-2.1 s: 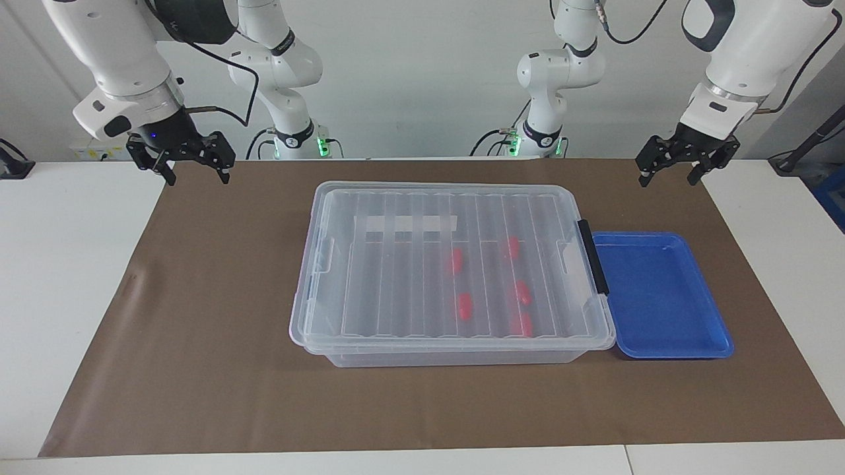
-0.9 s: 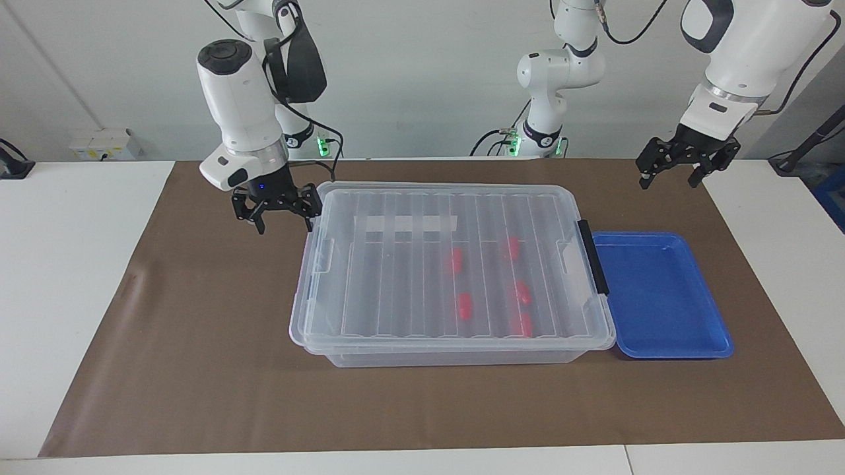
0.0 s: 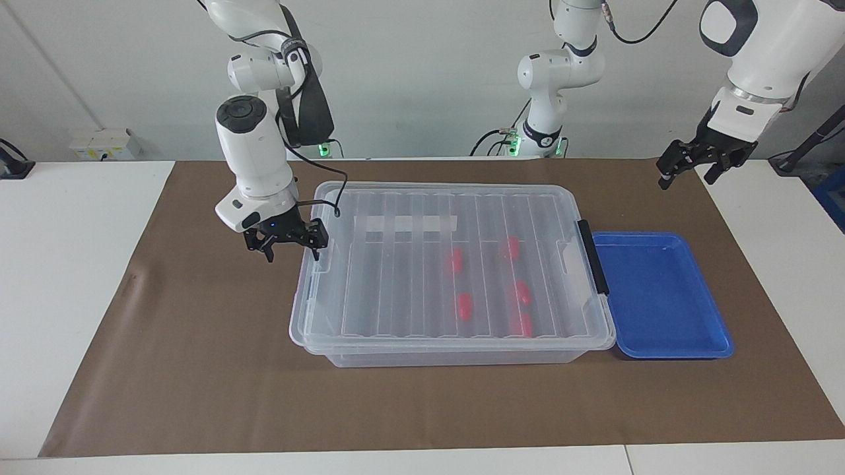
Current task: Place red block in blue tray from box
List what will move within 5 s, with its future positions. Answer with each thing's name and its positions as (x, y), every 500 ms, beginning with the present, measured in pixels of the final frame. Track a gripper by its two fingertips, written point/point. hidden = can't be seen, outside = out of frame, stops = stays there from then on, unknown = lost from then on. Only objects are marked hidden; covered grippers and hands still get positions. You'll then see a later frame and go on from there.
clear plastic lid: (449, 264) (434, 265) (417, 266) (394, 266) (371, 265) (350, 263) (338, 263) (334, 263) stops
robot's left gripper: (667, 185)/(710, 180) (674, 190)/(709, 178) (673, 192)/(706, 178) (681, 196)/(712, 181) (684, 220)/(694, 199) (613, 264)/(630, 240) (568, 289)/(592, 265) (531, 306)/(556, 283) (521, 308)/(546, 287) (517, 306)/(542, 286) (514, 304)/(538, 284)
robot's right gripper: (273, 259)/(315, 258) (256, 261)/(300, 261) (231, 261)/(275, 264) (215, 260)/(260, 264) (194, 256)/(239, 262) (174, 253)/(221, 258) (162, 252)/(210, 257) (155, 251)/(203, 256) (152, 250)/(201, 255) (149, 246)/(199, 251) (168, 212)/(216, 216)

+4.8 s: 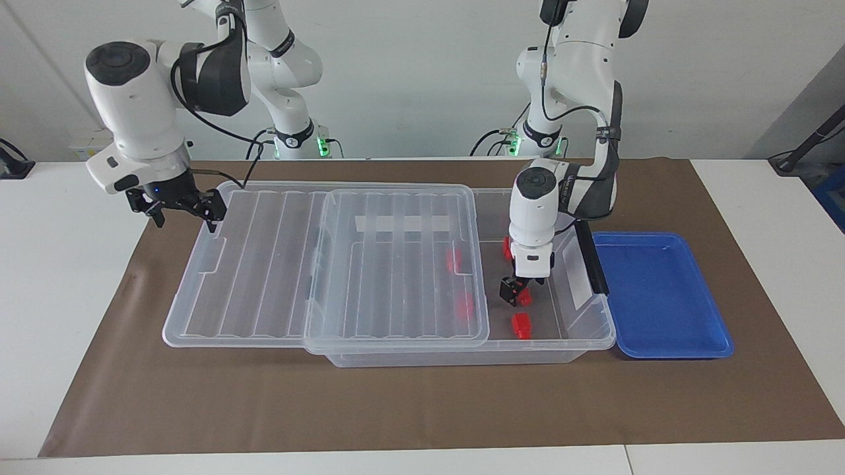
clear plastic lid: (330, 263) (330, 263) (330, 263) (330, 263) (330, 263) (330, 263) (330, 263) (330, 263) (330, 263) (338, 264) (372, 264)
red block: (520, 292) (522, 292) (528, 289) (548, 277) (589, 259) (637, 239) (680, 226) (690, 242) (678, 261) (669, 272) (662, 285)
robot's left gripper: (514, 304)/(539, 284) (513, 302)/(532, 286) (519, 296)/(527, 289) (536, 287)/(545, 278) (581, 267)/(586, 255) (617, 247)/(626, 238) (672, 223)/(688, 220) (682, 244)/(697, 243) (672, 261)/(686, 260) (660, 277)/(674, 275) (652, 292)/(664, 290)
robot's right gripper: (162, 225)/(211, 230) (176, 186)/(223, 189) (177, 184)/(225, 187) (177, 184)/(225, 187) (178, 185)/(225, 188) (169, 200)/(216, 202) (153, 232)/(172, 232) (152, 266)/(152, 266) (176, 271)/(176, 271) (195, 272)/(195, 272) (228, 273)/(229, 273)

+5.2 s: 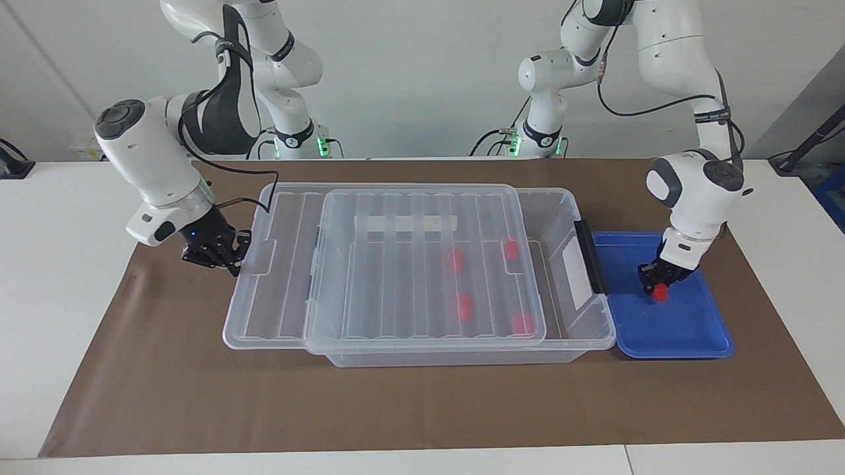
clear plastic lid: (385, 264) (424, 264) (431, 264) (437, 264) (438, 264) stops
robot's left gripper: (650, 293)/(662, 291) (645, 297)/(657, 295) (641, 298)/(661, 293) (651, 276)/(685, 268) (661, 220)/(699, 212) (631, 194)/(673, 189) (669, 167)/(713, 160) (660, 173)/(703, 167) (653, 179)/(697, 174) (629, 196)/(673, 193) (632, 196)/(676, 194)
robot's right gripper: (244, 273)/(245, 273) (274, 274)/(275, 273) (284, 273)/(285, 273) (289, 272)/(289, 272) (291, 272)/(291, 272) (295, 271)/(296, 271) (297, 271)/(298, 271) (258, 268)/(276, 265) (213, 207)/(260, 207) (185, 184)/(232, 186) (178, 183)/(226, 183)

